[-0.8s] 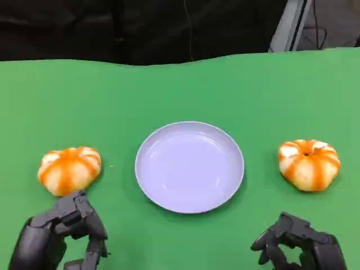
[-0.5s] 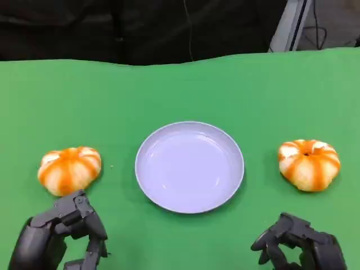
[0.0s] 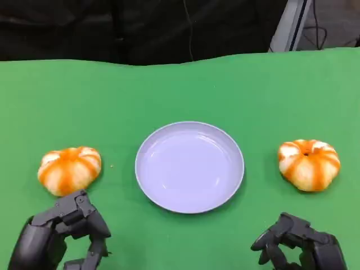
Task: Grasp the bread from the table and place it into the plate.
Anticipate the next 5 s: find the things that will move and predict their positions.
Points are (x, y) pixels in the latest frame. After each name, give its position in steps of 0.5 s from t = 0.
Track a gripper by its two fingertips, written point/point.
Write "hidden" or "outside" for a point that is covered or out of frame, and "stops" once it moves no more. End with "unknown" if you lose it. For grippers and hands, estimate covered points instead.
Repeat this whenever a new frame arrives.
orange striped bread bun: (70, 171) (70, 171) (70, 171) (70, 171) (71, 170) (73, 169) (77, 161) (84, 148) (88, 136) (98, 133) (129, 130)
left gripper: (105, 244)/(110, 236) (111, 228)/(117, 183) (108, 207)/(112, 146) (97, 190)/(97, 136) (91, 186)/(93, 141) (90, 184)/(97, 148) (94, 178)/(103, 149) (101, 167)/(109, 140) (105, 155)/(114, 132) (115, 153)/(124, 131) (145, 152)/(154, 131)

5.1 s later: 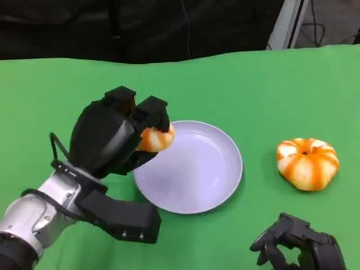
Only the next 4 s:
orange striped bread bun: (141, 130) (147, 132) (161, 137) (185, 152) (183, 165) (180, 175) (179, 179) stops
left gripper: (157, 152)/(166, 132) (162, 154)/(172, 133) (176, 159)/(186, 137) (197, 173)/(211, 146) (190, 185)/(215, 132) (192, 188)/(208, 126) (171, 202)/(180, 149) (135, 224)/(139, 192) (106, 242)/(105, 226)

